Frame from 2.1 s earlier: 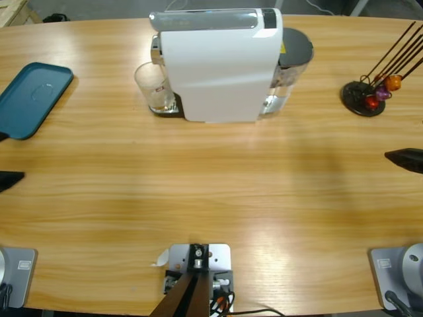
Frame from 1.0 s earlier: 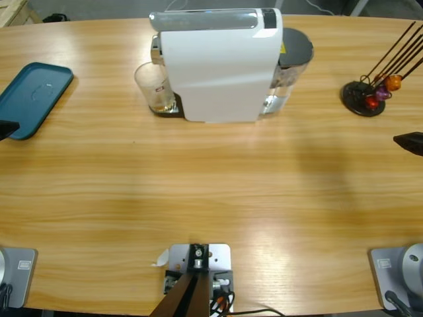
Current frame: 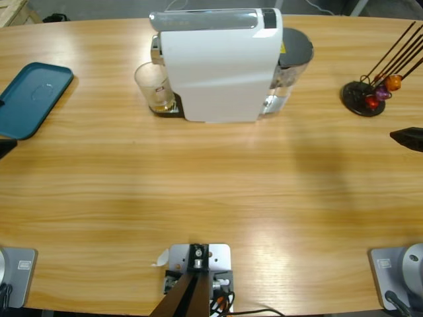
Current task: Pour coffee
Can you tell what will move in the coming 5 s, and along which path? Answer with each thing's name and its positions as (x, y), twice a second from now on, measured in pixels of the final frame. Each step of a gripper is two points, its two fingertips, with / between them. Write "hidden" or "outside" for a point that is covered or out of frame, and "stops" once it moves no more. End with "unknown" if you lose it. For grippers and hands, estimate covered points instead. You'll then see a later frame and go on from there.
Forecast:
robot's left gripper: outside outside outside outside/(6, 105) (2, 66)/(26, 96) (9, 70)/(33, 100) (13, 72)/(36, 103) (13, 71)/(37, 103) (15, 73)/(38, 105) (15, 78)/(39, 105) (28, 81)/(52, 116)

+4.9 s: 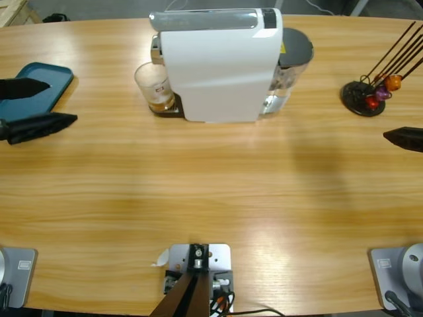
clear glass cup: (155, 87) (155, 87) (155, 87) (155, 87) (155, 87) (155, 87) (155, 87) (155, 86) (154, 86) (152, 87) (111, 87)
robot's left gripper: (24, 80)/(47, 114) (27, 70)/(53, 94) (38, 69)/(60, 99) (85, 47)/(103, 76) (107, 47)/(117, 78) (128, 53)/(138, 87) (135, 47)/(146, 79) (146, 54)/(156, 85) (153, 71)/(153, 71) (154, 74)/(154, 74) (127, 73)/(127, 73)
robot's right gripper: (398, 134)/outside (398, 134)/outside (392, 137)/outside (384, 140)/outside (376, 140)/(419, 107) (374, 142)/(417, 108) (369, 142)/(411, 108) (365, 145)/(406, 111) stops

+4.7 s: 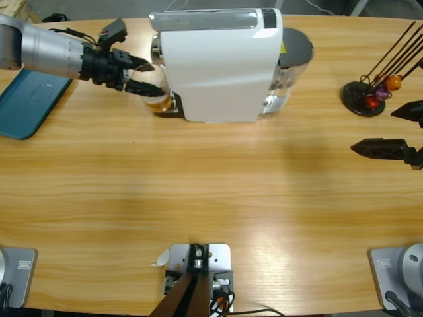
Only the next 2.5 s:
clear glass cup: (151, 88) (83, 86) (45, 86) (26, 86) (27, 83) (27, 83)
robot's left gripper: (148, 75)/(148, 75) (90, 68)/(90, 68) (3, 76)/(3, 76) (10, 77)/(10, 77) (4, 76)/(34, 82) outside/(4, 70)
robot's right gripper: (363, 146)/(404, 112) (363, 146)/(403, 112) (363, 146)/(403, 112) (365, 146)/(405, 111) (367, 145)/(407, 110) (375, 142)/(417, 107)

